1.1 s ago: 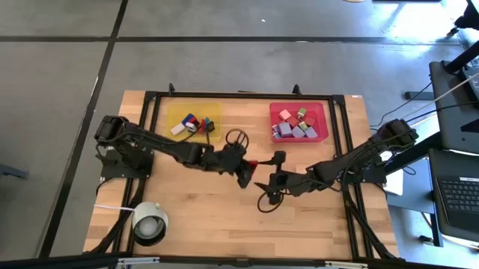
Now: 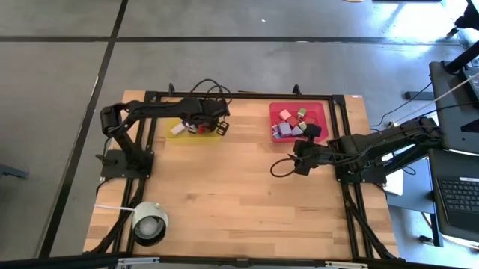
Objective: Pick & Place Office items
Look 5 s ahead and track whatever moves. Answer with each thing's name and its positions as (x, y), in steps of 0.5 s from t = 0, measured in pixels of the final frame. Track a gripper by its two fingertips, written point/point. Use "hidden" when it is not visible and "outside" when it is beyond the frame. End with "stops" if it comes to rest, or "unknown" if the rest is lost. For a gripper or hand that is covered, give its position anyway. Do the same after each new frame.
robot's left gripper: (211, 122)/(213, 123) (209, 124)/(211, 125) (207, 122)/(212, 125) (201, 106)/(207, 109) (178, 114)/(184, 118) (173, 117)/(180, 120) (176, 130)/(182, 133) (179, 134)/(184, 138) (176, 133)/(179, 138) (190, 154)/(189, 161) (184, 150)/(182, 156)
robot's right gripper: (289, 155)/(294, 137) (289, 155)/(294, 137) (289, 155)/(295, 137) (298, 149)/(305, 131) (297, 154)/(303, 138) (290, 162)/(295, 146) (290, 165)/(294, 149) (291, 165)/(295, 149) (292, 174)/(293, 157) stops

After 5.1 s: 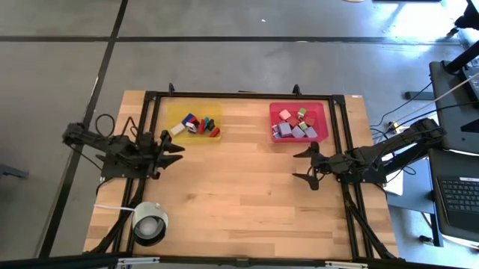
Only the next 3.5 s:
robot's left gripper: (184, 149)/(183, 156) (189, 146)/(188, 152) (182, 128)/(185, 133) stops

